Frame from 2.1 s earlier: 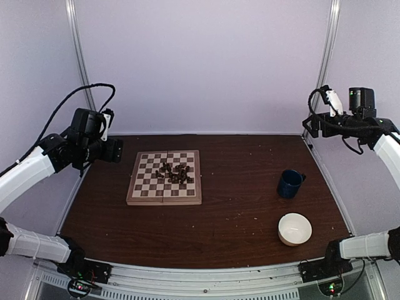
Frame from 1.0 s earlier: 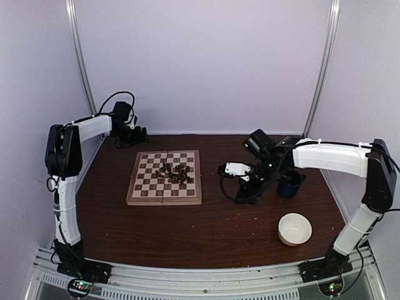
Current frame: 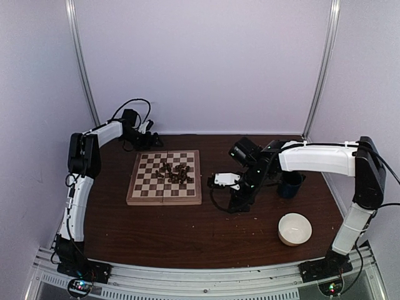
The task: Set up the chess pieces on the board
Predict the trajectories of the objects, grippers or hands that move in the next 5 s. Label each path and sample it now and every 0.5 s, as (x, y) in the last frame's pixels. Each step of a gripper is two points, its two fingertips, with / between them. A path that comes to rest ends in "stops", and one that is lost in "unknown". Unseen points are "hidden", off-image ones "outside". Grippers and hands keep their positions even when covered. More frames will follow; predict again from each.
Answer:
wooden chessboard: (165, 177) (167, 179) (179, 195) (193, 215) (197, 219) stops
small dark chess pawn: (161, 176) (162, 179) (174, 194) (196, 214) (204, 217) (206, 217) (206, 217) hidden hidden hidden hidden
dark chess piece: (157, 174) (158, 176) (170, 193) (192, 215) (199, 219) (202, 221) (202, 221) hidden hidden hidden hidden
pile of dark chess pieces: (177, 174) (178, 175) (188, 186) (203, 200) (206, 202) (202, 202) stops
left gripper: (159, 141)/(162, 146) (157, 149)/(160, 152) (156, 169)/(159, 170) (159, 202)/(162, 203) (160, 221)/(164, 221) (161, 228)/(166, 226) (172, 207)/(176, 205) (185, 202)/(191, 199) (191, 213)/(199, 209) (197, 224)/(208, 218) (196, 222)/(203, 218)
right gripper: (228, 211)/(238, 211) (231, 211)/(239, 211) (236, 216)/(244, 216) (240, 215)/(249, 216) (244, 214)/(252, 215) (241, 200)/(250, 201) (252, 188)/(259, 191) (262, 179)/(267, 183) stops

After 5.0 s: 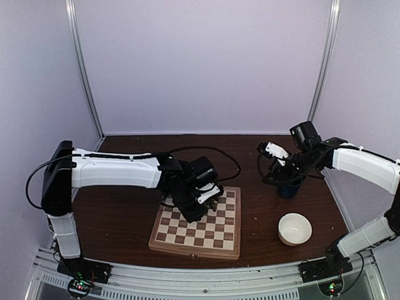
small dark chess pawn: hidden hidden hidden (199, 199) (199, 199) (199, 220) (196, 240) (193, 246) stops
left gripper: (196, 221)/(202, 217) (188, 206)/(193, 202) (193, 202)/(197, 199) (196, 201)/(199, 198) (196, 201)/(199, 198) (196, 202)/(199, 198) (191, 208)/(195, 204) (178, 219)/(182, 217) (161, 229)/(165, 227) stops
right gripper: (263, 179)/(268, 183) (235, 177)/(238, 180) (210, 181)/(212, 184) (203, 184)/(206, 187) (203, 187)/(206, 190) (202, 188)/(205, 191) (209, 186)/(212, 189) (225, 185)/(229, 187) (242, 187)/(246, 190) stops

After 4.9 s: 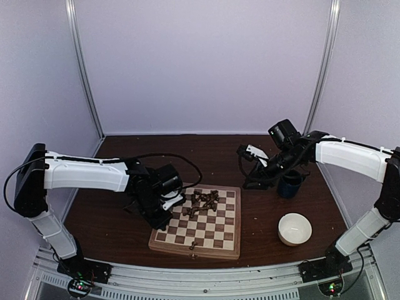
dark chess piece: (164, 227) (162, 221) (160, 222) (159, 217) (160, 217) (160, 217) hidden (175, 205) (183, 205) stops
left gripper: (162, 230)/(166, 228) (159, 223)/(165, 221) (157, 226)/(164, 224) (153, 215)/(159, 213) (156, 218)/(163, 217) (159, 220)/(165, 219) (164, 215)/(168, 213) (174, 207)/(177, 204) (183, 207)/(184, 204) stops
right gripper: (242, 186)/(246, 189) (242, 186)/(246, 189) (235, 196)/(239, 198) (234, 196)/(238, 199) (234, 198)/(238, 201) (234, 200)/(238, 202) (226, 195)/(229, 198) (203, 187)/(206, 191) (185, 192)/(188, 195) (180, 194)/(185, 198) (180, 197)/(185, 201)

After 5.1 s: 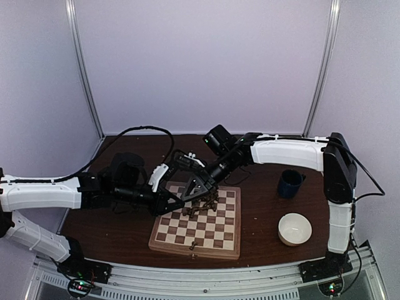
dark chess piece: (183, 204) (182, 204) (182, 204) (200, 211) (230, 224) (230, 232) (228, 234) stops
left gripper: (182, 206)/(184, 203) (182, 206)/(184, 203) (181, 206)/(183, 203) (175, 202)/(177, 198) (167, 197)/(170, 193) (167, 199)/(170, 195) (167, 200)/(169, 196) (166, 203)/(168, 199) (165, 221)/(169, 217) (156, 226)/(159, 222) (144, 209)/(146, 204)
right gripper: (181, 197)/(185, 201) (180, 198)/(184, 202) (180, 200)/(183, 202) (199, 208)/(202, 210) (228, 222)/(232, 224) (228, 231)/(232, 232) (226, 233)/(231, 234) (225, 234)/(231, 236) (227, 226)/(233, 229) (217, 226)/(222, 228) (199, 239)/(205, 241)

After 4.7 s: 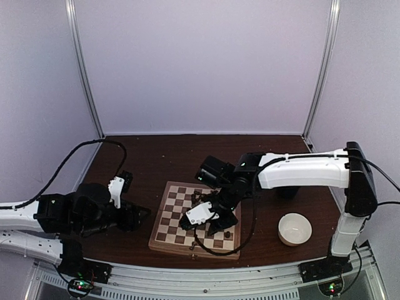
small dark chess pawn: (193, 246) (193, 246) (193, 246) (193, 246) (192, 222) (194, 204) (198, 194) (201, 184) (201, 185) (204, 197) hidden
left gripper: (148, 216)/(151, 211) (143, 206)/(145, 202) (144, 207)/(146, 203) (145, 209)/(148, 204) (153, 201)/(155, 198) (167, 194)/(169, 191) (183, 188)/(184, 184) (197, 182)/(198, 179) (199, 184)/(200, 181) (204, 200)/(207, 195) (209, 240)/(216, 237)
right gripper: (207, 234)/(212, 235) (196, 242)/(202, 243) (192, 244)/(200, 247) (192, 245)/(197, 247) (191, 219)/(195, 221) (193, 202)/(197, 204) (197, 192)/(200, 195) (200, 184)/(202, 187) (203, 181)/(205, 186) (234, 167)/(236, 171) (261, 160)/(263, 164)

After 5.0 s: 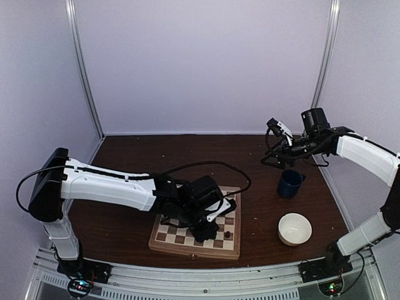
left gripper: (209, 241)/(216, 237) (217, 236)/(222, 233) (217, 237)/(222, 234) (215, 237)/(223, 234) (214, 227)/(222, 223) (182, 207)/(187, 204) (179, 214)/(184, 212) (176, 215)/(180, 212) (174, 209)/(177, 204) (177, 206)/(180, 202) (187, 204)/(189, 199)
right gripper: (261, 160)/(263, 164) (261, 161)/(263, 164) (261, 161)/(263, 164) (261, 161)/(263, 164) (261, 161)/(263, 164) (260, 161)/(262, 165) (236, 180)/(240, 183) (213, 194)/(218, 196) (202, 201)/(208, 202) (202, 204)/(209, 205) (201, 201)/(207, 202)

